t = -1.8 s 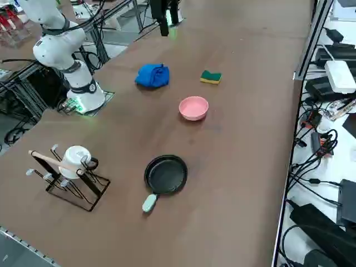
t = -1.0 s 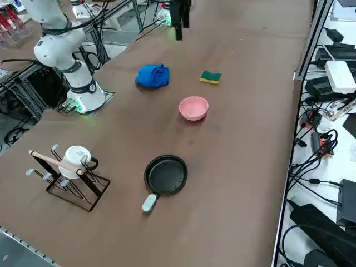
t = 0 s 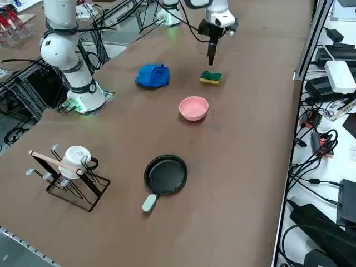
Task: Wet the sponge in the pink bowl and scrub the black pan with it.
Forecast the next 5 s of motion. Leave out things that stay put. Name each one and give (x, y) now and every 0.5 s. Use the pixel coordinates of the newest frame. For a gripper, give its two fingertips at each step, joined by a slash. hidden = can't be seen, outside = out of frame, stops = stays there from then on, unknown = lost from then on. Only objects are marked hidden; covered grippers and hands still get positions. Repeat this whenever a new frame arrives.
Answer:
green and yellow sponge: (211, 77) (211, 77) (211, 77) (211, 77) (211, 77) (209, 77) (208, 77) (202, 84) (192, 97) (192, 105) (196, 110)
gripper: (211, 65)/(214, 56) (209, 74)/(213, 66) (208, 80)/(211, 72) (208, 81)/(212, 73) (208, 83)/(212, 75) (209, 82)/(212, 77) (208, 78)/(210, 75) (199, 87)/(201, 83) (188, 102)/(190, 98) (186, 111)/(188, 107) (191, 118)/(193, 113)

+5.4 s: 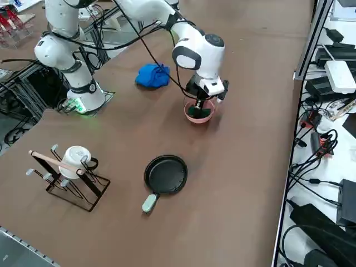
green and yellow sponge: (199, 113) (196, 113) (194, 112) (194, 112) (194, 112) (195, 112) (192, 111) (190, 110) (182, 128) (172, 153) (164, 175)
gripper: (196, 118)/(198, 113) (197, 115)/(198, 110) (191, 115)/(193, 111) (192, 117)/(194, 112) (193, 117)/(194, 113) (193, 118)/(194, 114) (197, 112)/(199, 107) (190, 109)/(192, 105) (169, 140)/(172, 133) (164, 163)/(167, 156) (161, 176)/(164, 169)

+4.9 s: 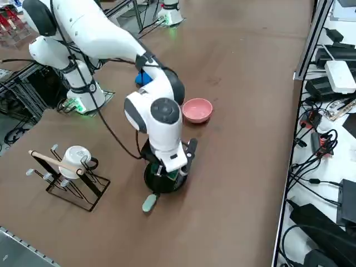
green and yellow sponge: (165, 172) (160, 182) (168, 176) (163, 174) (163, 173) (167, 174) (171, 173) (173, 167) (164, 170) (160, 177) (161, 181)
gripper: (163, 174)/(165, 167) (160, 183)/(162, 176) (166, 178)/(168, 171) (162, 171)/(164, 164) (154, 178)/(156, 171) (158, 183)/(160, 176) (173, 174)/(174, 167) (173, 169)/(174, 162) (164, 170)/(165, 164) (155, 181)/(157, 174) (160, 187)/(161, 180)

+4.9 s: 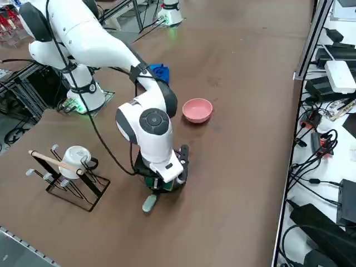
green and yellow sponge: (159, 183) (169, 175) (171, 172) (165, 175) (158, 179) (175, 149) (193, 118) (210, 88) (211, 84) (211, 79) (211, 76)
gripper: (159, 186)/(160, 179) (170, 180)/(171, 173) (171, 171)/(172, 164) (159, 175)/(159, 168) (158, 180)/(158, 173) (173, 165)/(173, 157) (192, 126)/(191, 120) (208, 94)/(207, 90) (212, 79)/(212, 75) stops

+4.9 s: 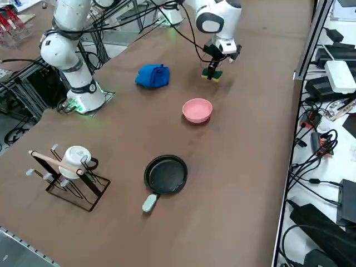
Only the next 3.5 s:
gripper: (210, 78)/(212, 75) (207, 81)/(210, 78) (206, 84)/(209, 80) (207, 84)/(212, 77) (214, 74)/(219, 65) (216, 60)/(219, 50) (199, 56)/(204, 44) (181, 44)/(189, 31)

